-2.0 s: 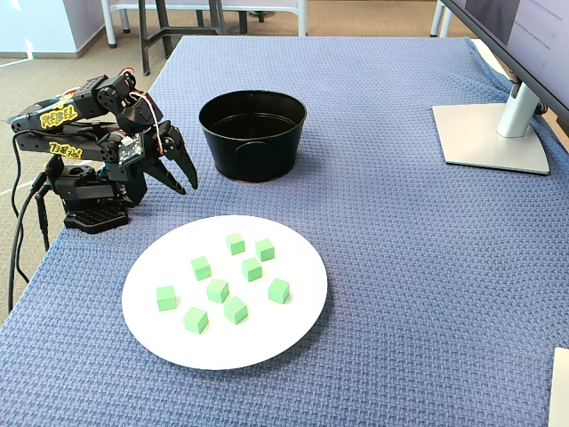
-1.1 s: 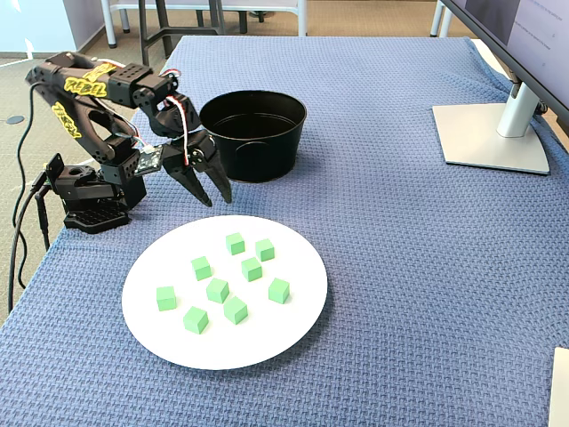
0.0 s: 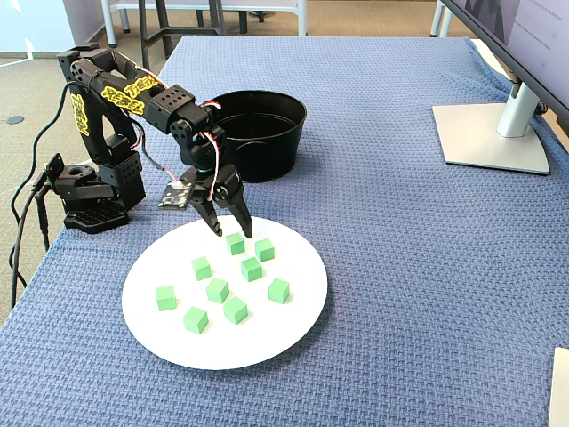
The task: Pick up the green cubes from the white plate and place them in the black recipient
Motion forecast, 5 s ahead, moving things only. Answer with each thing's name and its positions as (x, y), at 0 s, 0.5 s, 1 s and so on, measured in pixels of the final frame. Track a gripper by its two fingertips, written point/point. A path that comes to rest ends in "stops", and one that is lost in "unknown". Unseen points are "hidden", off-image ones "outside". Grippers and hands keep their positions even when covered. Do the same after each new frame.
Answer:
green cube: (235, 244) (235, 244) (248, 244) (248, 244) (251, 244) (244, 245) (244, 245) (238, 232) (223, 135) (244, 137) (265, 139)
gripper: (225, 240)/(241, 241) (209, 244)/(229, 240) (222, 252)/(243, 247) (221, 240)/(241, 235) (232, 249)/(249, 244) (236, 251)/(248, 247) (237, 255)/(247, 252) (237, 247)/(240, 246) (223, 146)/(226, 144) (254, 123)/(257, 121) (251, 110)/(274, 88)

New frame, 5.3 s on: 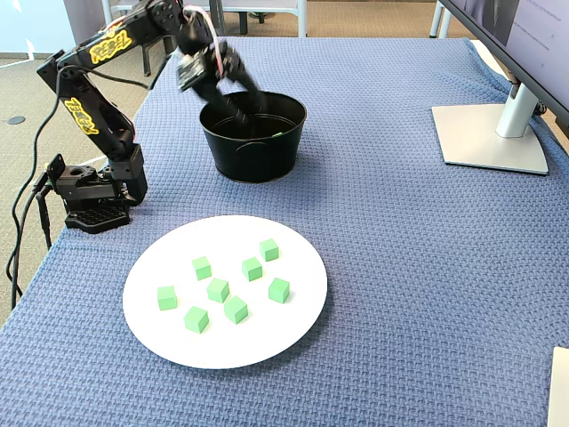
green cube: (201, 268) (201, 268) (201, 268) (201, 268) (200, 267) (220, 194) (249, 123) (259, 115) hidden hidden hidden
gripper: (251, 123)/(258, 118) (205, 232)/(215, 229) (190, 261)/(214, 253) (189, 271)/(216, 263) (190, 278)/(196, 276) (215, 215)/(218, 214) (246, 117)/(249, 115) (257, 112)/(259, 110) (256, 110)/(290, 87) (214, 195)/(260, 181) (175, 255)/(220, 241)

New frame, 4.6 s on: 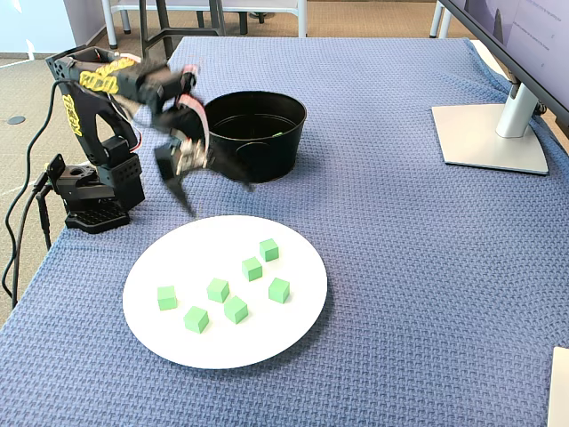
green cube: (166, 298) (166, 298) (166, 298) (166, 298) (166, 298) (168, 285) (188, 214) (214, 135) (239, 107) hidden hidden
gripper: (202, 214)/(248, 200) (174, 262)/(217, 248) (168, 274)/(207, 260) (146, 285)/(184, 272) (147, 303)/(178, 292) (149, 309)/(160, 306) (177, 259)/(180, 258) (210, 132)/(212, 131) (249, 116)/(251, 115) (244, 118)/(270, 101) (255, 165)/(284, 154)

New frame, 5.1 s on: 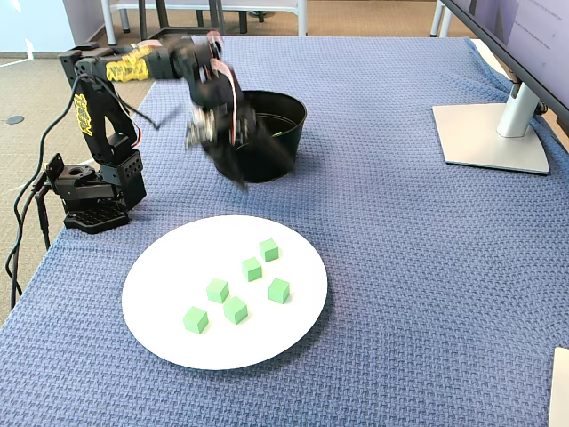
green cube: (269, 250) (269, 250) (268, 250) (267, 250) (265, 238) (254, 176) (248, 123) (257, 117) (263, 143) stops
gripper: (252, 189)/(286, 179) (245, 244)/(282, 239) (243, 255)/(273, 248) (258, 259)/(284, 251) (259, 260)/(262, 259) (249, 207)/(252, 206) (248, 130)/(250, 128) (256, 114)/(258, 112) (255, 120)/(291, 96) (269, 187)/(304, 177) (227, 246)/(259, 237)

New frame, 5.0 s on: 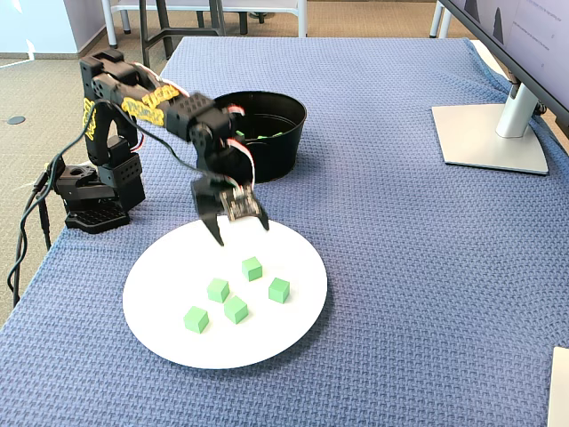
green cube: (252, 269) (252, 269) (251, 267) (250, 265) (249, 262) (242, 207) (232, 116) (241, 114) hidden hidden hidden
gripper: (227, 246)/(259, 237) (230, 274)/(261, 264) (236, 283)/(260, 275) (237, 288)/(257, 280) (243, 289)/(246, 287) (241, 225)/(244, 224) (235, 131)/(238, 129) (245, 121)/(248, 118) (247, 125)/(279, 100) (252, 182)/(271, 177) (200, 269)/(220, 273)

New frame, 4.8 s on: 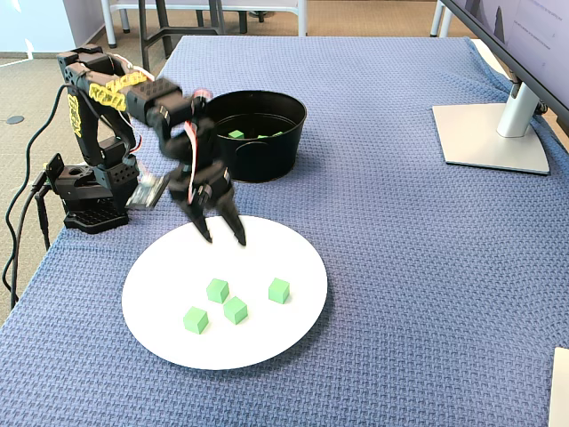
green cube: (218, 291) (218, 291) (218, 291) (218, 291) (222, 269) (233, 213) (254, 142) (264, 114) hidden hidden hidden
green cube: (235, 310) (235, 310) (234, 310) (230, 317) stops
gripper: (219, 241)/(239, 242) (196, 289)/(219, 296) (207, 295)/(228, 301) (210, 292)/(229, 296) (211, 293)/(215, 294) (225, 239)/(228, 239) (264, 138)/(267, 136) (266, 120)/(268, 119) (262, 117)/(292, 94) (256, 168)/(275, 159) (232, 244)/(256, 246)

